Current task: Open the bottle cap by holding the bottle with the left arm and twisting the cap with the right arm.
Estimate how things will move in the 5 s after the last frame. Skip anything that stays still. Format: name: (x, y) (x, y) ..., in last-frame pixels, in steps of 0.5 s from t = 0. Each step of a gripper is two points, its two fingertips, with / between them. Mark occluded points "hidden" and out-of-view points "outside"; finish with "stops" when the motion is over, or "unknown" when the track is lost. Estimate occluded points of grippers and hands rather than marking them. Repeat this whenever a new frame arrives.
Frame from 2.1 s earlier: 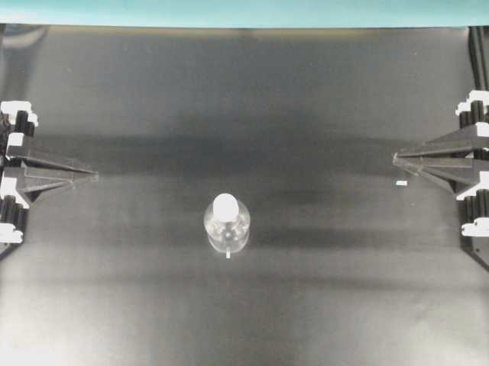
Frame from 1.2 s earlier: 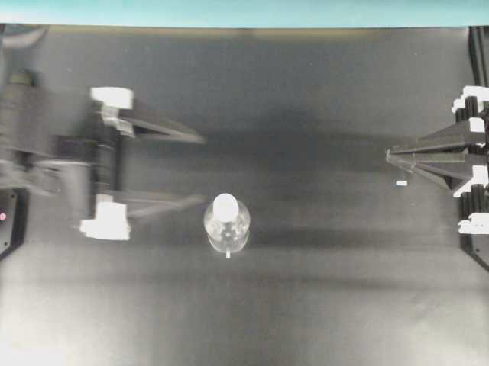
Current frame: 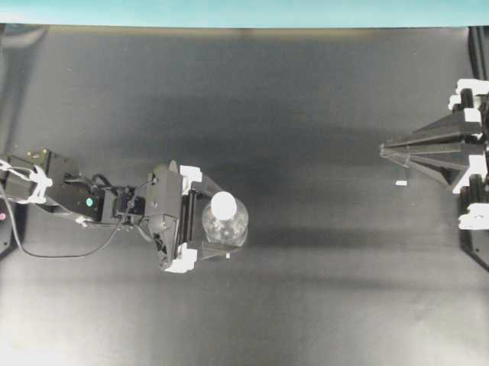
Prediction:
robot's left gripper: (247, 199)/(245, 248) (244, 207)/(242, 248) (244, 210)/(242, 250) (244, 211)/(242, 251) (244, 213)/(241, 253) (243, 214)/(240, 254) (243, 215)/(240, 255) (241, 215)/(239, 255) stops
robot's right gripper: (390, 153)/(390, 146) (362, 158)/(362, 151) (283, 191)/(285, 181) (233, 208)/(264, 161) (212, 215)/(255, 182) (204, 226)/(244, 196) (221, 220)/(242, 202) (226, 224)/(234, 198) (243, 226)/(233, 199) (245, 226)/(233, 199) (251, 236)/(233, 185)

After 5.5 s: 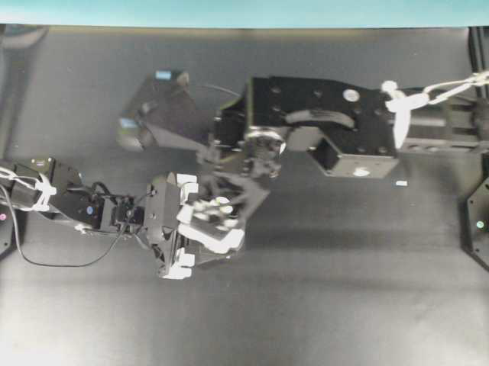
robot's right gripper: (221, 232)/(244, 182) (203, 215)/(241, 177) (208, 231)/(244, 192) (213, 222)/(237, 196) (221, 224)/(236, 198) (230, 226)/(227, 197) (233, 226)/(219, 200) (232, 227)/(218, 200) (232, 239)/(212, 187) (251, 234)/(239, 176) (290, 231)/(289, 173)

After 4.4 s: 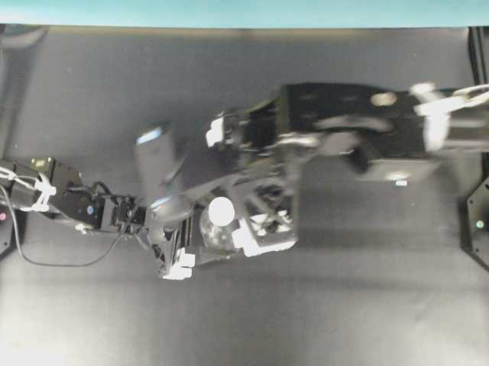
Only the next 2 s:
clear plastic bottle with white cap: (222, 226) (215, 226) (212, 228) (213, 225) (214, 223)
robot's left gripper: (240, 217)/(237, 257) (241, 213)/(238, 260) (241, 210)/(238, 259) (243, 205)/(241, 253) (244, 205)/(241, 253)
robot's right gripper: (247, 236)/(232, 179) (283, 232)/(279, 173) (339, 232)/(338, 174) (394, 224)/(387, 167) (415, 225)/(406, 169)

